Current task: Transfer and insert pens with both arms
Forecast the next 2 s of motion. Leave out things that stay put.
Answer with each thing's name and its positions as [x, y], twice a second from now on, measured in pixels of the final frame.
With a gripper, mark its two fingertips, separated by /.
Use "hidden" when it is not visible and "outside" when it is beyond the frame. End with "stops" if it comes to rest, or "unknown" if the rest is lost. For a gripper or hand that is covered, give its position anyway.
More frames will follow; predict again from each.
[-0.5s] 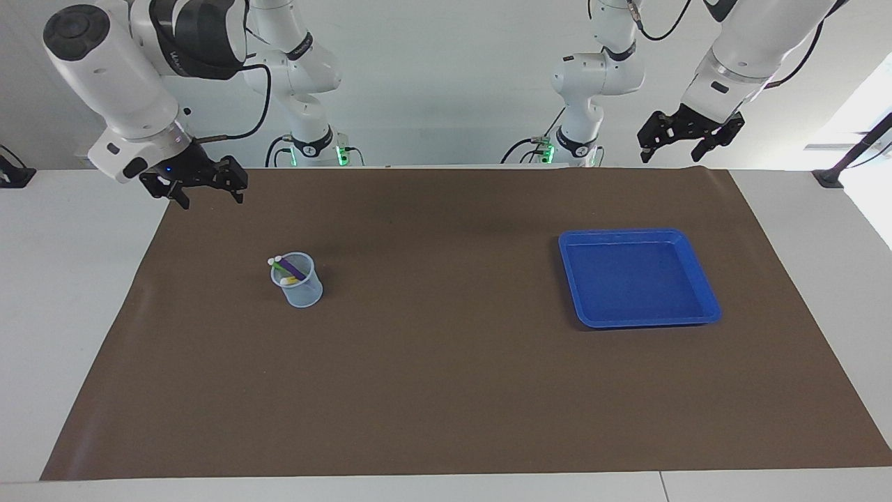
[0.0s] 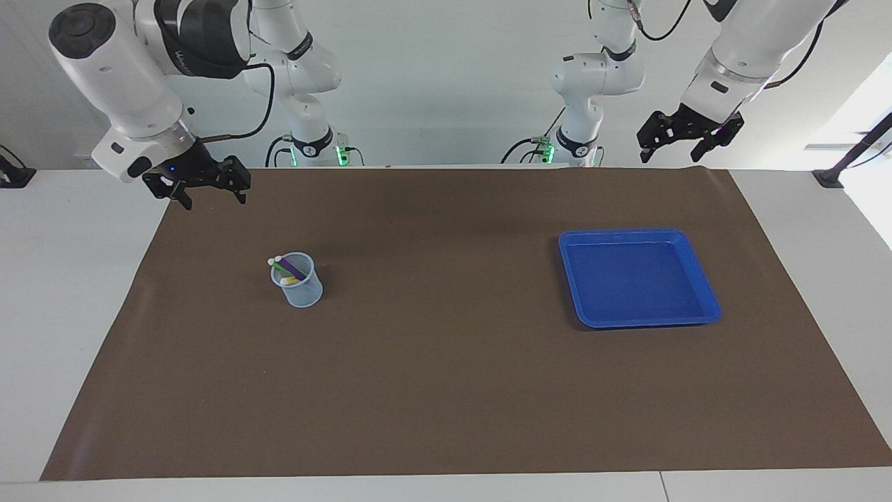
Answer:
robot's right gripper: [192, 210]/[242, 205] [186, 210]/[236, 205] [178, 209]/[228, 205] [175, 203]/[226, 200] [176, 189]/[227, 186]

